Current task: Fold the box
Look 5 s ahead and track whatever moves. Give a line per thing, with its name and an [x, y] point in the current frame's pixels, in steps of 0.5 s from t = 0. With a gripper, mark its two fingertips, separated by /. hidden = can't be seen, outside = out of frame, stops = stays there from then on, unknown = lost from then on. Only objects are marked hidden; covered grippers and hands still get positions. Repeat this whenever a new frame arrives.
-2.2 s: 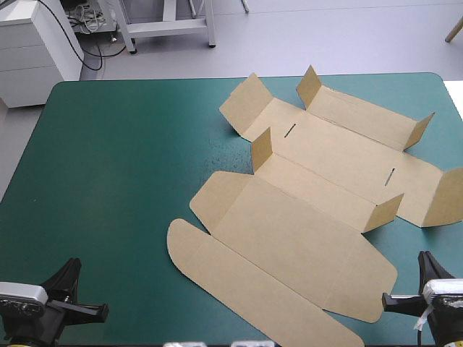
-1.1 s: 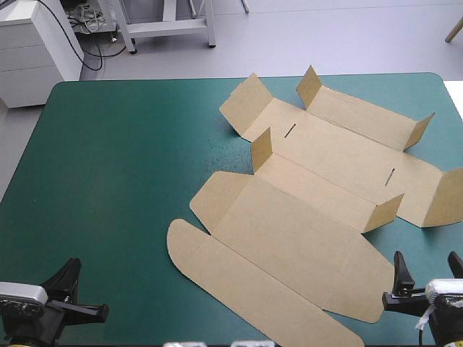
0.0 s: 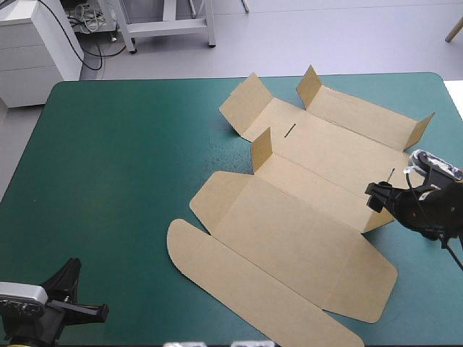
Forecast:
brown cardboard box: [310, 205] [309, 206] [309, 206] [309, 207] [284, 211] [244, 214] [228, 215] stops
right gripper: [373, 205]/[413, 226] [376, 208]/[409, 225] [379, 212]/[406, 224] [383, 216]/[402, 223] [355, 198]/[361, 200] [303, 175]/[308, 173] [268, 164]/[272, 160] [249, 161]/[250, 156] [230, 158]/[230, 152] [232, 153]/[235, 139] [242, 139]/[253, 121]

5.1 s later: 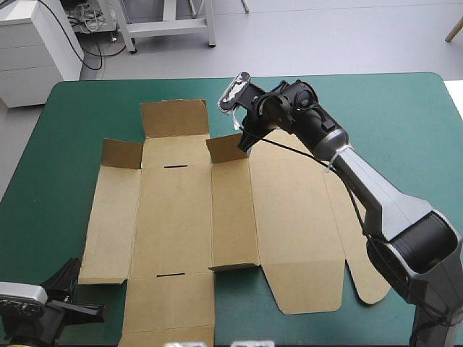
left gripper: [72, 260]/[78, 260] [60, 255]/[87, 257] [48, 251]/[95, 254] [39, 210]/[95, 213] [44, 186]/[90, 189] [55, 187]/[82, 195] [64, 187]/[73, 203] [59, 218]/[82, 220] [71, 234]/[94, 233] [89, 245]/[104, 245] [97, 245]/[106, 244]
right gripper: [245, 135]/[258, 116] [273, 140]/[297, 125] [301, 145]/[336, 134] [343, 177]/[390, 167] [373, 226]/[427, 214] [384, 253]/[439, 239] [391, 267]/[446, 251] stops

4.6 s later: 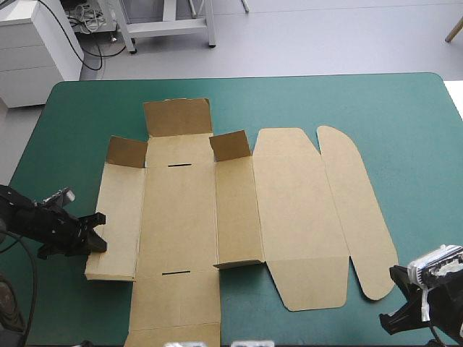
left gripper: [93, 247]/[106, 247] [98, 245]/[106, 243] [103, 231]/[110, 230] [109, 210]/[116, 211] [114, 182]/[123, 186] [119, 153]/[130, 161] [110, 143]/[122, 152] [61, 136]/[73, 151] [34, 170]/[40, 195] [50, 182]/[58, 193] [58, 201]/[74, 186]

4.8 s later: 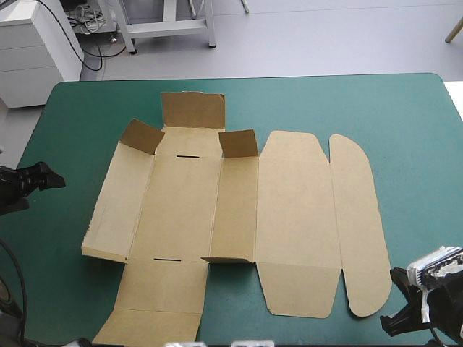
brown cardboard box: [235, 215] [235, 215] [235, 215] [235, 215] [235, 215] [236, 215] [237, 215] [232, 216] [229, 220] [251, 224] [248, 224]
left gripper: [49, 197]/[64, 183] [79, 210]/[97, 193] [105, 228]/[126, 215] [116, 232]/[135, 219] [119, 233]/[138, 221] [119, 231]/[132, 224] [119, 228]/[126, 226] [119, 212]/[125, 214] [129, 173]/[134, 176] [172, 151]/[175, 157] [206, 130]/[206, 135]

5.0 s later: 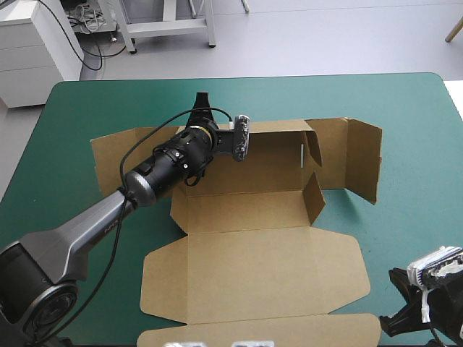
brown cardboard box: [248, 224] [258, 233] [263, 238] [263, 238] [263, 238] [263, 238] [264, 237] [265, 237] [261, 238] [258, 238] [256, 239]
left gripper: [206, 129]/[206, 135] [215, 148]/[215, 154] [218, 159]/[218, 165] stops
right gripper: [391, 271]/[445, 255] [391, 271]/[445, 255] [384, 274]/[438, 259] [378, 266]/[434, 255] [379, 218]/[417, 214] [364, 154]/[371, 154] [367, 133]/[374, 134] [368, 154]/[375, 156] [371, 166]/[378, 168] [364, 191]/[370, 194] [343, 205]/[346, 210]

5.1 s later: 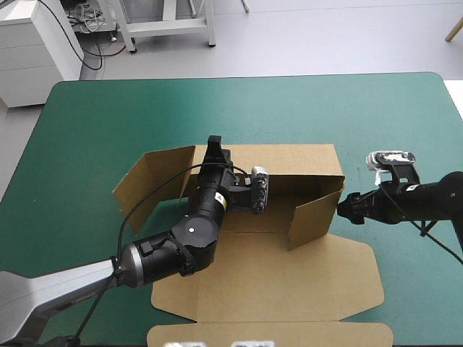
brown cardboard box: [255, 239] [255, 238] [255, 238] [253, 239] [249, 239] [254, 238] [253, 226] [248, 211] stops
left gripper: [218, 158]/[218, 163] [218, 158]/[218, 163] [218, 158]/[218, 163] [218, 158]/[218, 163] [218, 157]/[218, 167] [217, 156]/[217, 182] [218, 156]/[218, 191] [221, 166]/[220, 190] [208, 173]/[206, 182] [145, 139]/[144, 146] [80, 133]/[81, 139]
right gripper: [338, 207]/[340, 213] [319, 207]/[323, 210] [301, 206]/[307, 207] [314, 194]/[339, 188] [320, 187]/[332, 183] [318, 179]/[327, 176] [312, 163]/[318, 160] [303, 146]/[309, 144] stops

